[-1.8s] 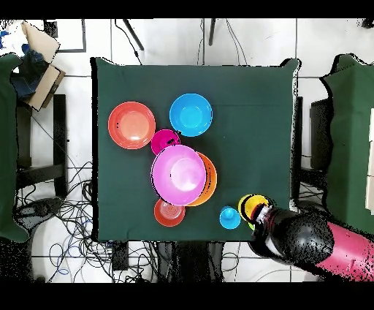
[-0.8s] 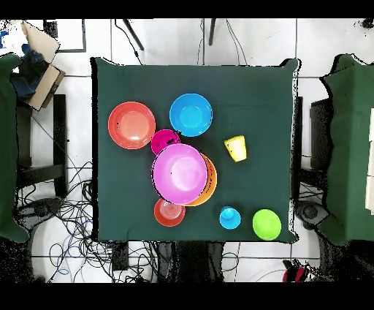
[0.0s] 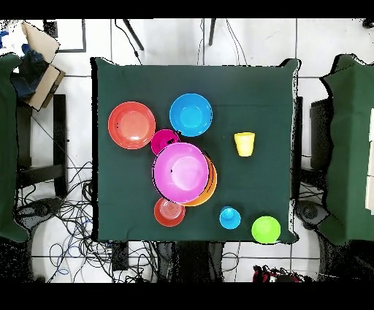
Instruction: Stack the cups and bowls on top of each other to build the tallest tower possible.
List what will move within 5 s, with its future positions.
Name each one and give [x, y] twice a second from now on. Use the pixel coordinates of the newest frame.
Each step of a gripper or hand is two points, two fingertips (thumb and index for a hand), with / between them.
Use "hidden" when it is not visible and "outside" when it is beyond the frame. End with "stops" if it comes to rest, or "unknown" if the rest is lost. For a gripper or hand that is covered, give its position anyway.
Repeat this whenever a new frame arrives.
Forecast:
robot hand: [265, 270]/[255, 267] [264, 258]/[248, 256] [269, 242]/[254, 244] [270, 246]/[258, 245] [277, 259]/[268, 255] [270, 257]/[261, 254] [262, 255]/[253, 252] [265, 245]/[253, 245] [262, 232]/[251, 237] [258, 230]/[249, 236] [256, 232]/[250, 239]
gripper: [265, 265]/[278, 268] [254, 253]/[267, 252] [253, 238]/[265, 238] [255, 237]/[266, 237] [277, 254]/[288, 258] [267, 251]/[278, 252] [258, 250]/[270, 250] [254, 246]/[265, 246] [247, 230]/[258, 230] [244, 229]/[255, 229] [242, 231]/[252, 230]

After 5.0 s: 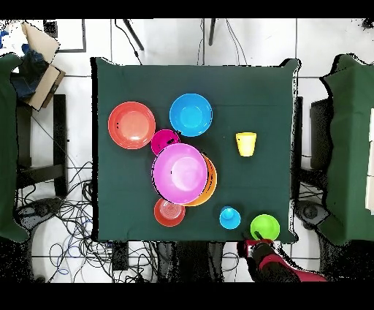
small green bowl: [265, 229] [264, 229] [263, 232] [261, 235] [259, 237] [260, 237] [263, 233] [266, 230] [268, 229] stops
robot hand: [256, 232]/[250, 239] [258, 235]/[251, 239] [257, 237]/[251, 240] [254, 238]/[249, 241] [251, 238]/[248, 242] [250, 238]/[248, 242] [255, 237]/[251, 241] [261, 236]/[255, 240] [266, 235]/[258, 239] [264, 231]/[255, 235] [259, 228]/[253, 233]
gripper: [242, 231]/[252, 230] [243, 235]/[253, 234] [243, 236]/[252, 236] [239, 237]/[249, 236] [243, 237]/[243, 237] [243, 237]/[244, 236] [242, 237]/[251, 236] [247, 236]/[256, 235] [253, 233]/[263, 234] [250, 230]/[260, 230] [247, 227]/[256, 226]

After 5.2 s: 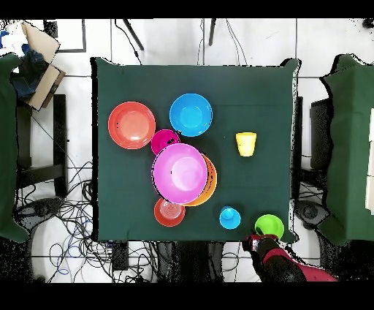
small green bowl: [269, 228] [272, 228] [283, 237] [300, 254] [309, 262] [311, 264] [300, 257] [278, 218] [254, 192] [243, 187] [252, 203]
robot hand: [257, 228]/[253, 233] [260, 228]/[256, 233] [274, 238]/[272, 232] [291, 254]/[290, 246] [300, 261]/[300, 253] [302, 263]/[304, 254] [290, 256]/[292, 246] [271, 218]/[271, 208] [247, 192]/[247, 182] [236, 188]/[236, 177] [245, 203]/[244, 192]
gripper: [251, 227]/[253, 227] [254, 227]/[254, 227] [268, 234]/[268, 234] [287, 254]/[287, 254] [294, 257]/[294, 257] [296, 258]/[296, 258] [282, 253]/[282, 253] [264, 221]/[264, 221] [236, 183]/[236, 183] [231, 182]/[231, 182] [240, 199]/[240, 199]

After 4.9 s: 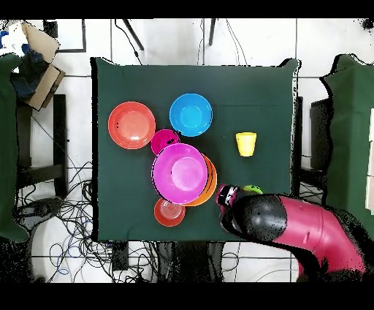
small green bowl: [249, 201] [263, 215] [250, 220] [234, 219] [221, 211] [206, 204] hidden [216, 202] [206, 203] [200, 208] [204, 211]
robot hand: [243, 201]/[242, 190] [255, 214]/[254, 203] [243, 219]/[241, 208] [227, 217]/[226, 206] [214, 210]/[213, 199] [200, 204]/[199, 193] [198, 201]/[197, 190] [207, 201]/[206, 190] [199, 202]/[197, 191] [193, 206]/[191, 195] [197, 209]/[194, 198]
gripper: [238, 195]/[238, 195] [249, 209]/[249, 209] [233, 213]/[233, 213] [217, 212]/[217, 212] [206, 203]/[206, 203] [193, 195]/[193, 195] [191, 191]/[191, 191] [208, 190]/[208, 190] [194, 192]/[194, 192] [185, 198]/[185, 198] [190, 200]/[190, 200]

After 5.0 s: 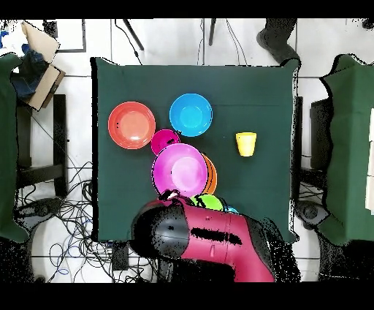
small green bowl: [205, 211] [195, 208] hidden hidden [174, 170] [173, 172] stops
robot hand: [198, 209]/[195, 198] [185, 206]/[181, 195] [167, 199]/[164, 188] [169, 196]/[165, 186] [178, 193]/[176, 183] [215, 195]/[218, 183] [260, 205]/[264, 194] [260, 215]/[264, 204] [247, 216]/[250, 205] [238, 218]/[240, 207] [232, 221]/[236, 210]
gripper: [191, 200]/[191, 200] [178, 197]/[178, 197] [172, 192]/[172, 192] [170, 190]/[181, 197] [179, 186]/[190, 194] [215, 177]/[223, 188] [261, 191]/[267, 202] [251, 200]/[259, 208] [239, 198]/[248, 206] [233, 199]/[242, 204] [222, 202]/[232, 206]

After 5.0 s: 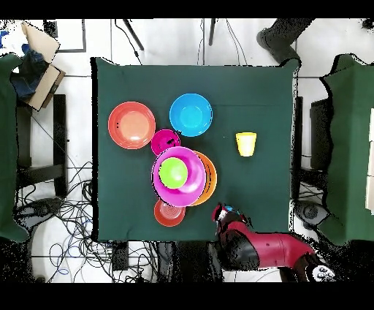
small blue cup: [230, 218] [230, 217] [231, 218] [232, 219] [233, 221] [237, 225] [239, 225] [248, 225] [259, 229] [259, 229] [244, 234]
robot hand: [232, 221]/[236, 211] [231, 222]/[239, 215] [231, 222]/[241, 218] [231, 224]/[241, 221] [231, 226]/[241, 226] [233, 228]/[243, 230] [235, 228]/[245, 230] [243, 229]/[253, 230] [255, 232]/[265, 233] [254, 232]/[265, 231] [240, 236]/[252, 235]
gripper: [222, 202]/[232, 207] [223, 208]/[232, 212] [225, 210]/[235, 215] [223, 212]/[233, 217] [222, 216]/[232, 221] [227, 221]/[228, 221] [228, 221]/[228, 221] [236, 219]/[236, 219] [252, 226]/[252, 226] [252, 222]/[252, 222] [235, 224]/[235, 224]

